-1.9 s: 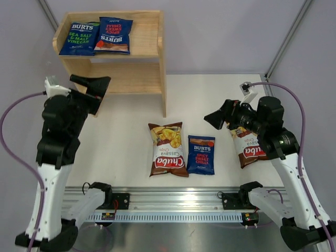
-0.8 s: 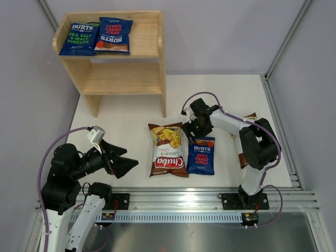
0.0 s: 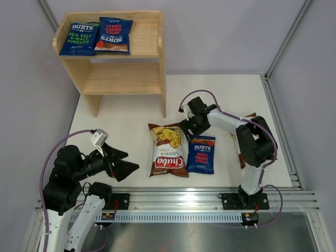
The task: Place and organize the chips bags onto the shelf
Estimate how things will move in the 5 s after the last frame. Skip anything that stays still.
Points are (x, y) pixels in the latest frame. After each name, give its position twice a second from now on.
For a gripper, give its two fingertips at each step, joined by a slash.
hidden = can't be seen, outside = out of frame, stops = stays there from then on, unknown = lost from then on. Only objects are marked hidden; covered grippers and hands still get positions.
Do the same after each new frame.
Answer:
blue Burts spicy sweet chilli bag: (201, 155) (202, 156) (206, 151) (212, 136) (212, 119) (207, 114) (204, 113) (203, 113) (198, 118) (197, 148) (196, 154)
robot's left gripper: (128, 154)/(139, 165) (128, 154)/(139, 165) (128, 153)/(139, 160) (130, 143)/(141, 149) (139, 130)/(150, 134) (172, 128)/(183, 140) (187, 119)/(198, 132) (198, 121)/(199, 124) (188, 124)/(190, 127) (179, 153)/(179, 156) (180, 159)/(180, 161)
robot's right gripper: (188, 140)/(199, 133) (194, 140)/(195, 140) (197, 132)/(197, 132) (209, 116)/(209, 116) (212, 96)/(212, 96) (213, 91)/(213, 91) (210, 92)/(210, 92) (215, 94)/(215, 94) (217, 102)/(227, 103) (224, 163)/(230, 138) (210, 163)/(212, 145)

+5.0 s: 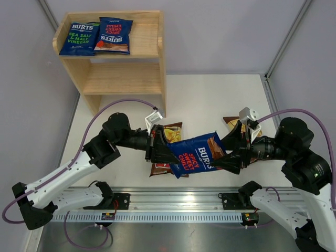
blue Burts spicy sweet chilli bag: (196, 154) (199, 155) (194, 147) (194, 142) (188, 136) (164, 114) (108, 63) (108, 23) (135, 23) (140, 29) (142, 34)
robot's left gripper: (181, 159)/(180, 161) (179, 159)/(179, 161) (173, 148)/(169, 159) (172, 147)/(170, 153) (170, 146)/(170, 147) (155, 132)/(156, 133) (100, 85)/(100, 84) (112, 38)/(113, 36) (136, 36)/(137, 34) (142, 39)/(143, 37) (146, 42)/(146, 39)
robot's right gripper: (210, 162)/(211, 146) (211, 153)/(211, 152) (210, 146)/(210, 146) (209, 142)/(209, 142) (207, 138)/(207, 135) (224, 126)/(237, 113) (228, 126)/(243, 116) (236, 131)/(250, 120) (248, 140)/(263, 127) (250, 141)/(265, 128) (251, 142)/(266, 129)

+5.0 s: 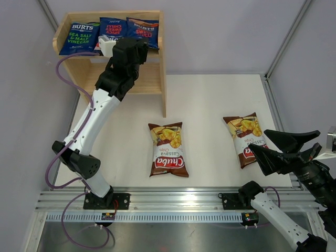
brown Chuba cassava chips bag: (168, 150) (168, 150) (168, 150) (168, 150) (168, 150) (168, 150) (168, 150) (168, 150) (168, 151) (167, 150) (170, 130)
robot's left gripper: (146, 42)/(146, 40) (149, 51)/(151, 36) (141, 62)/(148, 40) (102, 74)/(110, 56) (91, 130)/(110, 128) (102, 149)/(120, 154) (107, 154)/(124, 160) (109, 155)/(125, 161) (110, 155)/(126, 162) (110, 155)/(126, 161) (112, 154)/(127, 156)
robot's right gripper: (251, 143)/(266, 129) (254, 144)/(268, 130) (254, 144)/(268, 131) (236, 134)/(251, 125) (201, 129)/(215, 125) (181, 127)/(194, 125) (177, 116)/(186, 117) (175, 124)/(181, 125) (173, 128)/(175, 129) (174, 129)/(174, 129) (177, 113)/(177, 113)

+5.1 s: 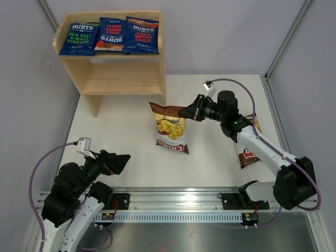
brown Chuba cassava chips bag: (171, 127) (183, 112) (179, 92) (175, 84) (173, 86) (175, 87) (168, 88) (158, 93) (152, 99) (144, 109) (136, 123)
robot's left gripper: (116, 154)/(129, 155) (141, 143)/(146, 147) (144, 132)/(139, 141) (162, 125)/(160, 128) (173, 112)/(173, 121) (170, 115)/(167, 130) (155, 114)/(150, 132) (148, 118)/(146, 128) (134, 126)/(134, 126) (128, 129)/(128, 129) (126, 138)/(126, 138)
robot's right gripper: (180, 113)/(180, 113) (193, 96)/(193, 96) (193, 72)/(193, 72) (187, 63)/(187, 63) (186, 63)/(186, 63) (192, 62)/(192, 62) (192, 76)/(192, 76) (183, 85)/(183, 85) (186, 87)/(185, 87) (191, 91)/(194, 91) (210, 94)/(218, 93)

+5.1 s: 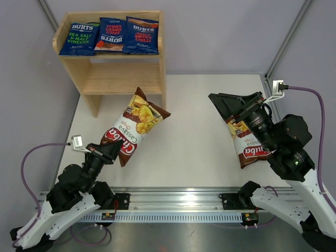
brown Chuba cassava chips bag: (134, 127) (120, 111) (106, 95) (102, 83) (102, 76) (102, 75) (102, 75) (103, 78) (103, 78) (102, 75) (101, 74)
robot's left gripper: (121, 140)/(121, 140) (107, 132)/(107, 132) (108, 113)/(108, 112) (97, 92)/(97, 92) (99, 85)/(99, 85) (96, 86)/(97, 82) (94, 96)/(97, 83) (96, 102)/(98, 86) (98, 102)/(99, 85) (98, 100)/(98, 83) (96, 98)/(96, 81)
robot's right gripper: (210, 94)/(218, 93) (214, 95)/(223, 94) (216, 101)/(223, 100) (225, 105)/(231, 102) (226, 109)/(233, 106) (220, 111)/(229, 109) (219, 111)/(228, 109) (216, 112)/(226, 111) (215, 113)/(225, 111) (215, 112)/(225, 111) (212, 112)/(223, 111)

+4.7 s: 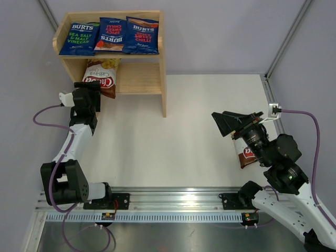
brown Chuba cassava chips bag: (249, 140) (249, 140) (249, 140) (249, 140) (249, 140) (248, 140) (245, 141) (235, 136) (212, 126) (196, 124) (193, 122)
robot's left gripper: (97, 99)/(97, 82) (92, 97)/(92, 79) (92, 111)/(99, 96) (112, 137)/(127, 136) (109, 141)/(126, 142) (113, 143)/(129, 146) (112, 143)/(129, 146) (117, 141)/(133, 142) (159, 144)/(170, 148) (168, 136)/(178, 141) (172, 140)/(181, 146)
robot's right gripper: (213, 112)/(224, 111) (208, 113)/(221, 112) (196, 112)/(213, 113) (231, 99)/(247, 106) (254, 104)/(263, 117) (244, 115)/(253, 126) (246, 123)/(248, 126) (244, 124)/(244, 124) (226, 108)/(226, 108) (208, 108)/(208, 108) (205, 106)/(205, 106)

